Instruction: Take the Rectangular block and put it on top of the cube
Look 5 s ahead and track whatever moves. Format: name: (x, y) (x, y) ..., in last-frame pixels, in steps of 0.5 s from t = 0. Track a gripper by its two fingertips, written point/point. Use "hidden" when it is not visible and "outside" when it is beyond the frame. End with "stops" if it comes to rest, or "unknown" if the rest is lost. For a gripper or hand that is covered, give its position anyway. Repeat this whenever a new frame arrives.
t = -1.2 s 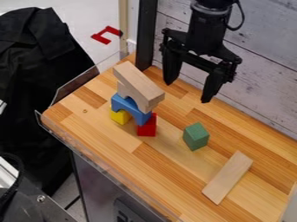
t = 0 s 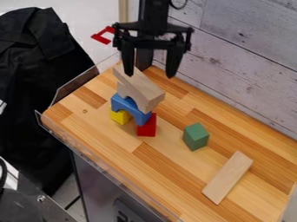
thick rectangular wooden block: (138, 84) (138, 84) (138, 84) (137, 84) (138, 79) (145, 65) (167, 70) (186, 89) (205, 108) (201, 117) (198, 127)
black robot gripper: (129, 76)/(170, 77) (130, 88)/(163, 79) (125, 94)/(157, 82) (125, 96)/(153, 86) (129, 91)/(153, 81) (136, 77)/(159, 68) (158, 80)/(181, 71) (177, 100)/(200, 90) (196, 119)/(220, 109) (193, 128)/(217, 119) (189, 137)/(214, 129)

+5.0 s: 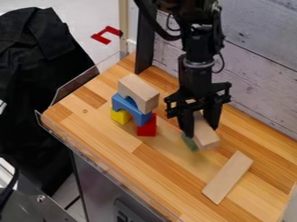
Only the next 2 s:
black robot gripper: (189, 137)/(214, 129) (190, 138)/(214, 131) (187, 139)/(220, 130) (172, 118)/(208, 113) (156, 97)/(197, 96)

